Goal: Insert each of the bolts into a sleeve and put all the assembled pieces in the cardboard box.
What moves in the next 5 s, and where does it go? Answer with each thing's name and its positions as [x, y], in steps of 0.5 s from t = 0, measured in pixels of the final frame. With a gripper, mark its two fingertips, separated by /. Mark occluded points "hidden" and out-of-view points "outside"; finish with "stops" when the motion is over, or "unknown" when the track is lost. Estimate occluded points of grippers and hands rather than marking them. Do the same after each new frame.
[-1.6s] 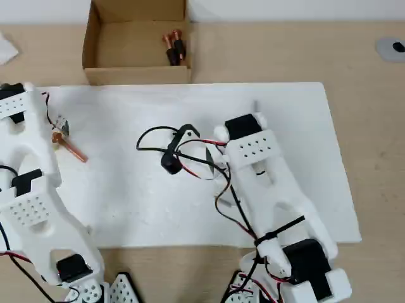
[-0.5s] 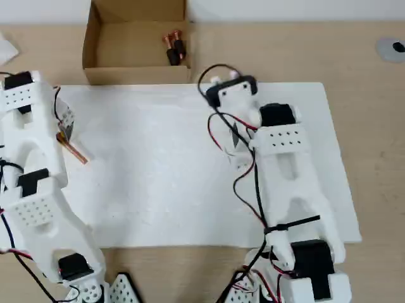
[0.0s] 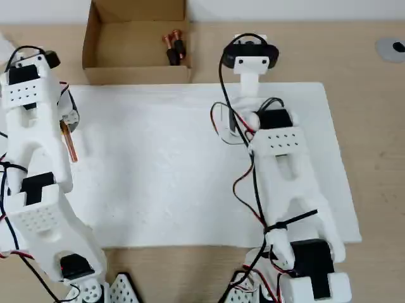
right gripper: [247, 140]/[280, 141] [241, 138]/[272, 140] [236, 136]/[266, 138] [235, 136]/[263, 137] [228, 140]/[255, 137] [224, 141]/[251, 135] [223, 139]/[249, 132] [221, 134]/[247, 127] [223, 137]/[247, 129] [226, 138]/[246, 131] [228, 135]/[239, 131]

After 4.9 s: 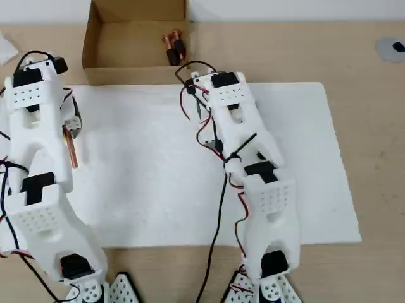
copper bolt: [70, 148] [69, 140] [67, 133] [87, 135] [107, 114] [136, 104] [152, 114] [154, 127] [156, 134] [159, 138] [161, 143]
black sleeve: hidden hidden hidden hidden hidden [185, 153] [184, 158] [180, 163] [176, 166] [173, 169] [173, 170]
left gripper: [63, 138]/[72, 135] [61, 130]/[70, 126] [59, 121]/[68, 118] [78, 121]/[89, 117] [98, 104]/[110, 99] [127, 95]/[138, 91] [142, 105]/[153, 101] [143, 118]/[155, 114] [145, 124]/[157, 120] [148, 128]/[160, 124] [149, 134]/[162, 130]
right gripper: [231, 136]/[242, 133] [218, 131]/[229, 127] [204, 126]/[216, 120] [211, 132]/[223, 126] [201, 145]/[213, 138] [187, 156]/[200, 150] [178, 165]/[191, 159] [175, 169]/[188, 163] [171, 173]/[184, 165] [168, 176]/[180, 169] [168, 177]/[180, 169]

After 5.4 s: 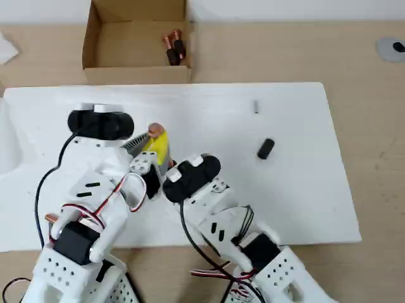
copper bolt: [163, 145] [164, 147] [163, 154] [175, 164] [182, 146] [172, 84] [170, 66] [170, 59] [169, 55] [167, 60] [167, 61]
black sleeve: [173, 170] [173, 170] hidden hidden hidden hidden hidden hidden hidden [165, 61] [165, 61]
left gripper: [151, 135]/[164, 131] [153, 137]/[165, 133] [153, 146]/[171, 143] [146, 152]/[169, 152] [123, 149]/[147, 150] [83, 137]/[101, 134] [80, 135]/[100, 131] [87, 137]/[109, 132] [86, 145]/[109, 135] [54, 179]/[69, 147] [30, 206]/[46, 173]
right gripper: [168, 177]/[181, 169] [168, 177]/[181, 169] [168, 177]/[181, 169] [176, 178]/[189, 171] [179, 154]/[191, 147] [168, 91]/[179, 86] [166, 73]/[176, 67] [165, 66]/[175, 60] [166, 62]/[176, 55] [170, 70]/[186, 61] [189, 87]/[209, 77]

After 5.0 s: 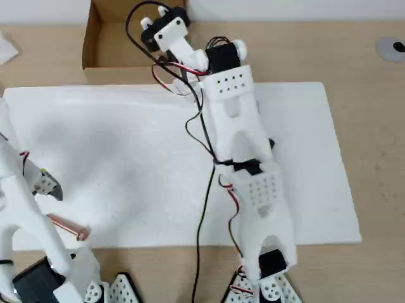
copper bolt: [68, 227] [68, 227] [68, 227] [68, 227] [69, 227] [72, 222] [73, 223] [74, 219] [66, 214] [61, 191] [58, 164]
left gripper: [30, 206]/[46, 173] [33, 218]/[48, 187] [49, 228]/[67, 196] [52, 230]/[70, 199] [53, 231]/[71, 200] [50, 225]/[65, 194] [49, 220]/[64, 190] [56, 219]/[66, 203] [55, 208]/[64, 201] [52, 184]/[61, 178] [49, 157]/[58, 151]
right gripper: [189, 87]/[209, 77] [223, 107]/[247, 97] [228, 105]/[252, 97] [228, 105]/[252, 97] [228, 108]/[252, 99] [228, 117]/[251, 107] [228, 117]/[251, 107] [228, 117]/[251, 107] [228, 117]/[251, 107] [229, 118]/[251, 108] [230, 120]/[253, 109]

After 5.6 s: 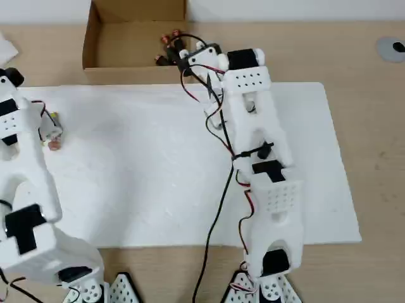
copper bolt: [54, 132] [59, 131] [88, 117] [99, 105] [97, 105] [97, 106] [99, 105] [100, 103] [97, 111] [91, 124] [85, 138]
left gripper: [46, 125]/[56, 118] [39, 125]/[49, 118] [36, 115]/[50, 104] [77, 103]/[96, 100] [92, 90]/[105, 103] [101, 90]/[103, 109] [103, 93]/[105, 110] [105, 97]/[106, 110] [100, 104]/[103, 113] [90, 114]/[97, 118] [80, 124]/[90, 123]
right gripper: [232, 122]/[254, 110] [232, 123]/[254, 112] [232, 123]/[254, 112] [235, 122]/[257, 111] [244, 121]/[266, 110] [252, 119]/[274, 110] [252, 119]/[274, 110] [252, 119]/[274, 110] [260, 122]/[283, 114] [273, 128]/[297, 120] [285, 133]/[311, 127]

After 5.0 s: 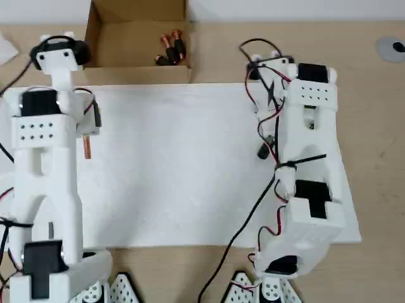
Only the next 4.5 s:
copper bolt: [85, 138] [88, 138] [89, 141] [89, 141] [89, 141] [90, 140] [96, 136] [103, 129] [113, 112] [121, 99]
left gripper: [80, 124]/[90, 123] [83, 125]/[93, 123] [84, 128]/[94, 127] [84, 128]/[94, 127] [84, 128]/[94, 127] [85, 127]/[95, 126] [91, 122]/[102, 121] [98, 116]/[109, 114] [107, 104]/[118, 103] [114, 95]/[125, 93]
right gripper: [285, 133]/[311, 127] [276, 134]/[303, 129] [265, 141]/[292, 138] [262, 148]/[285, 147] [261, 148]/[275, 148] [261, 141]/[274, 141] [268, 132]/[281, 131] [268, 124]/[282, 122] [243, 122]/[256, 118] [222, 120]/[235, 114]

